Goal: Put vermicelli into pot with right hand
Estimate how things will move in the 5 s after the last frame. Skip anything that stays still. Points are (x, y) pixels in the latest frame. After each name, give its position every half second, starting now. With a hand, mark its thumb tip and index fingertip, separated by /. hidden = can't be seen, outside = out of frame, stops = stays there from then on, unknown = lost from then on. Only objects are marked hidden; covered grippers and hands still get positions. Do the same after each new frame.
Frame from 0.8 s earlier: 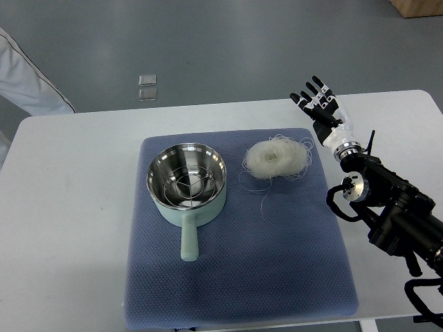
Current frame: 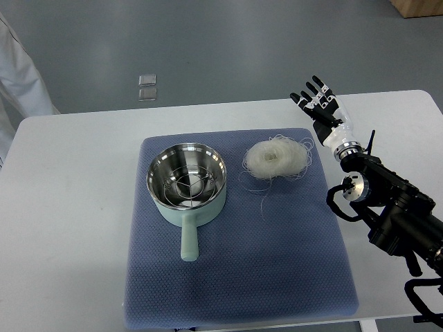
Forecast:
white vermicelli bundle: (277, 158) (277, 158) (277, 158) (277, 158) (277, 158) (277, 158) (277, 158) (276, 159) (275, 159) (276, 143) (257, 108)
black and white robot hand: (291, 95)/(314, 77) (290, 96)/(312, 78) (296, 85)/(319, 64) (288, 87)/(306, 54) (275, 116)/(274, 70) (285, 150)/(261, 112) (291, 173)/(253, 139) (288, 176)/(252, 144) (285, 173)/(255, 144) (285, 153)/(264, 129) (266, 119)/(246, 93)

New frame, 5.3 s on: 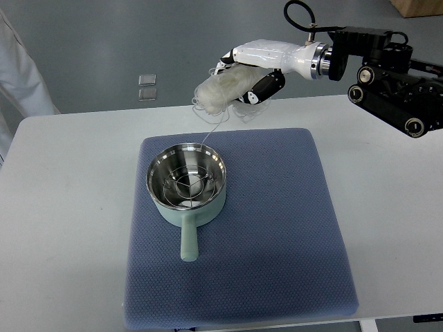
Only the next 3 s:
white vermicelli bundle: (228, 88) (178, 148) (182, 170) (186, 180) stops
black and white robot hand: (239, 100)/(217, 71) (190, 157)/(162, 132) (193, 179)/(167, 153) (193, 168)/(160, 128) (213, 120)/(200, 73) (248, 85)/(262, 45) (283, 97)/(307, 76)

